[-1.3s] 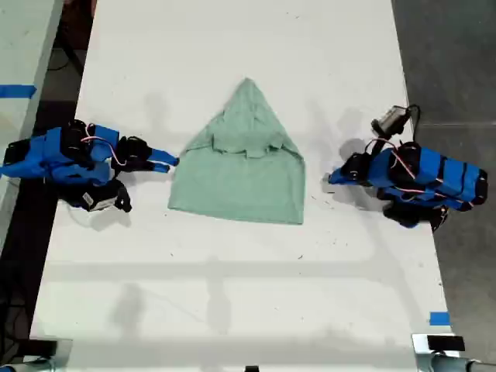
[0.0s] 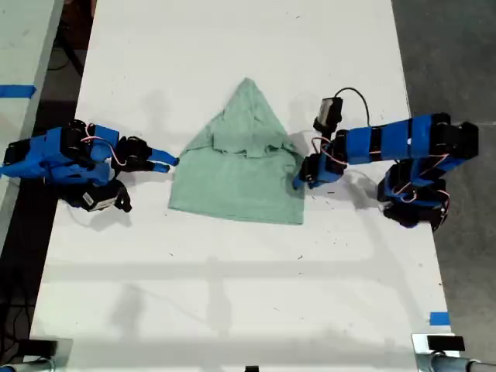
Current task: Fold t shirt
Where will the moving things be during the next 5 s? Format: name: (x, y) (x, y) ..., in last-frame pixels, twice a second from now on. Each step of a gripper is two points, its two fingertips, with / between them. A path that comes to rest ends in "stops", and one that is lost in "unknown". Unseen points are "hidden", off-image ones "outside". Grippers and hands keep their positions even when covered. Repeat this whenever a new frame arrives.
robot's right gripper: (307, 181)/(317, 183) (320, 182)/(322, 182) (280, 162)/(282, 162) (261, 169)/(275, 168) (310, 160)/(311, 160) (328, 185)/(329, 185) stops

